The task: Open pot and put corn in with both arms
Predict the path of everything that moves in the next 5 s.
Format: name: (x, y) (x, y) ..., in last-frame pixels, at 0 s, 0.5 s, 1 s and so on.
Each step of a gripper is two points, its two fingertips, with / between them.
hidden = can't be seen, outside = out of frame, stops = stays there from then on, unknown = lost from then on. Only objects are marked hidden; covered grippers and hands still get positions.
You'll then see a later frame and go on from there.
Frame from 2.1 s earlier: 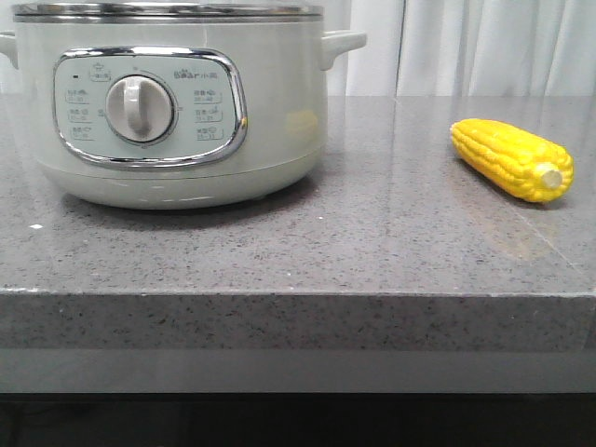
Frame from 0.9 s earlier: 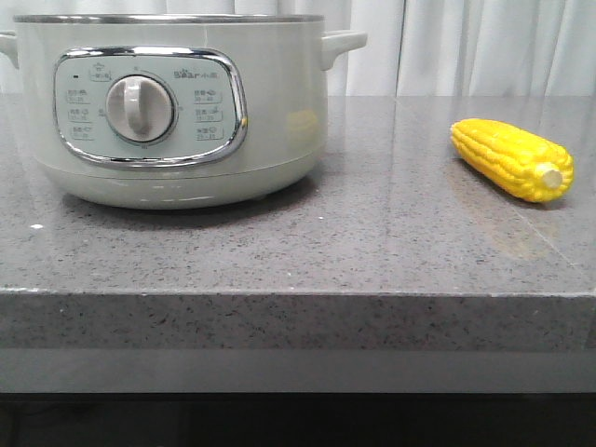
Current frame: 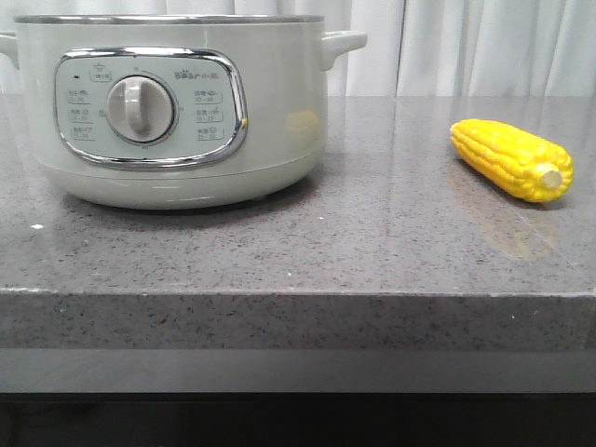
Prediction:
yellow corn cob: (510, 159) (510, 159) (510, 159) (515, 159) (437, 115) (277, 36) hidden hidden hidden hidden hidden
robot's right gripper: outside outside (525, 66)/(588, 74) (486, 142)/(542, 147) (488, 89)/(527, 93) outside (191, 7)/(232, 14) (185, 6)/(237, 15) outside outside outside

